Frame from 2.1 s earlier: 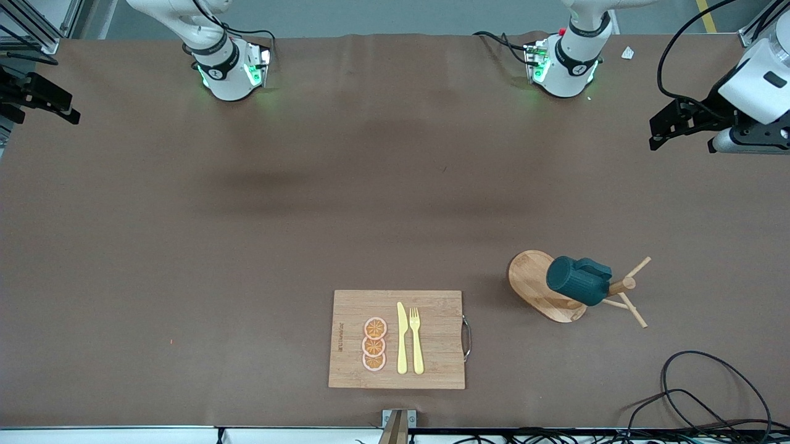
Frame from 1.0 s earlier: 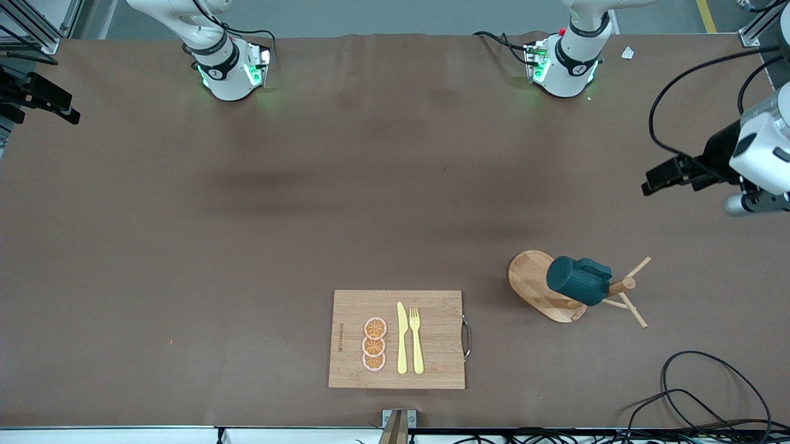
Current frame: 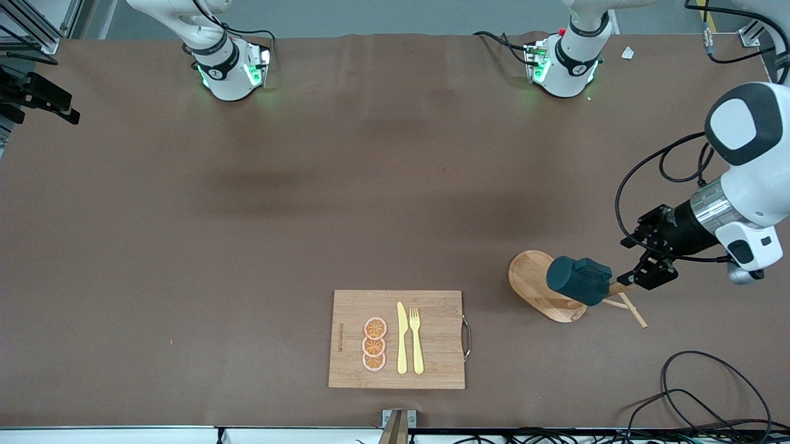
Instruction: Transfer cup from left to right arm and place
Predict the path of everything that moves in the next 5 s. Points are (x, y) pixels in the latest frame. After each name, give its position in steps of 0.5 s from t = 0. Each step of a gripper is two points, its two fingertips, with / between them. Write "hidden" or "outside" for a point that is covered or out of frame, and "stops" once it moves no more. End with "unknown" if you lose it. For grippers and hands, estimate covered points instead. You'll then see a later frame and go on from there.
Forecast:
dark teal cup: (579, 280) (579, 280) (579, 280) (578, 279) (559, 274) (515, 262) (472, 249) (424, 243) (369, 246) (327, 243) (323, 236)
robot's left gripper: (622, 282)/(624, 247) (604, 280)/(600, 252) (598, 282)/(595, 259) (590, 279)/(588, 268) (581, 277)/(580, 268) (546, 266)/(545, 257) (481, 240)/(482, 232) (426, 236)/(431, 230) (356, 231)/(364, 230) (324, 221)/(333, 223) (321, 215)/(329, 216)
robot's right gripper: (26, 119)/(77, 120) (25, 119)/(77, 120) (25, 119)/(77, 120) (25, 119)/(77, 120) (23, 119)/(75, 120) (29, 117)/(79, 118) (37, 143)/(84, 145) (26, 172)/(72, 176) (33, 189)/(76, 194) (56, 216)/(96, 221) (62, 221)/(102, 226)

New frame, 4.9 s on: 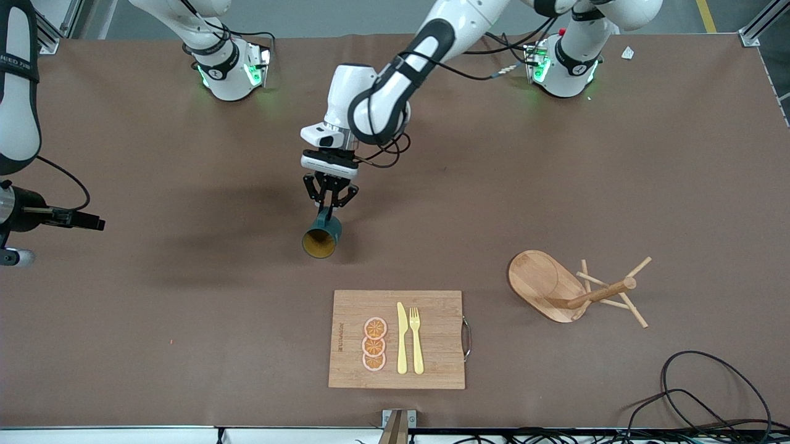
dark teal cup: (322, 237) (328, 230) (328, 220) (328, 218) (328, 218) (328, 218) (328, 218) (328, 218) (328, 217) (328, 213) (281, 222)
robot's left gripper: (320, 216)/(328, 218) (325, 211)/(333, 212) (317, 198)/(336, 202) (310, 167)/(343, 169) (342, 151)/(378, 141) (421, 206)/(453, 184) (502, 253)/(539, 229) (574, 250)/(619, 233) (649, 211)/(704, 203) (675, 160)/(729, 161) (658, 135)/(713, 137)
robot's right gripper: (61, 221)/(101, 225) (64, 221)/(104, 226) (70, 220)/(109, 228) (91, 214)/(127, 228) (152, 209)/(184, 229) (216, 212)/(245, 230) (272, 202)/(302, 217) (291, 202)/(321, 215) (307, 203)/(324, 210) (315, 206)/(316, 206) (266, 223)/(268, 223)

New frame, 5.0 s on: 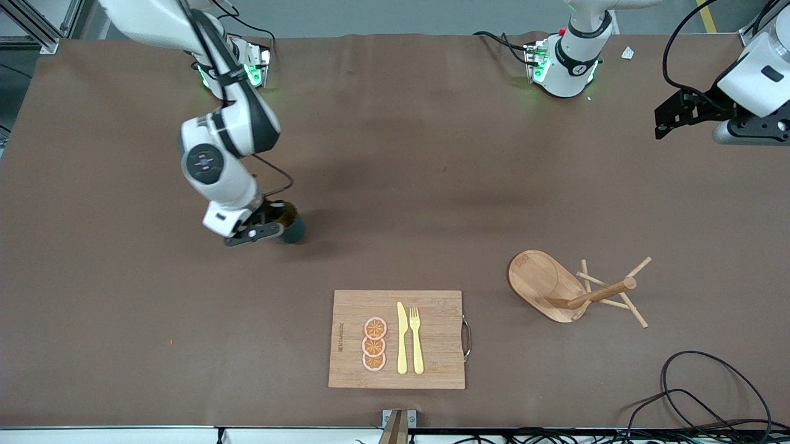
dark teal cup: (284, 222) (208, 230) (194, 228) (184, 226) stops
robot's right gripper: (269, 222)/(271, 222) (191, 238)/(192, 237) (170, 237)/(171, 236) (167, 233)/(169, 232) (160, 232)/(164, 229) (138, 235)/(165, 221) (90, 209)/(132, 201) (55, 195)/(101, 189) (50, 194)/(97, 189) (57, 178)/(103, 175) (36, 146)/(89, 144)

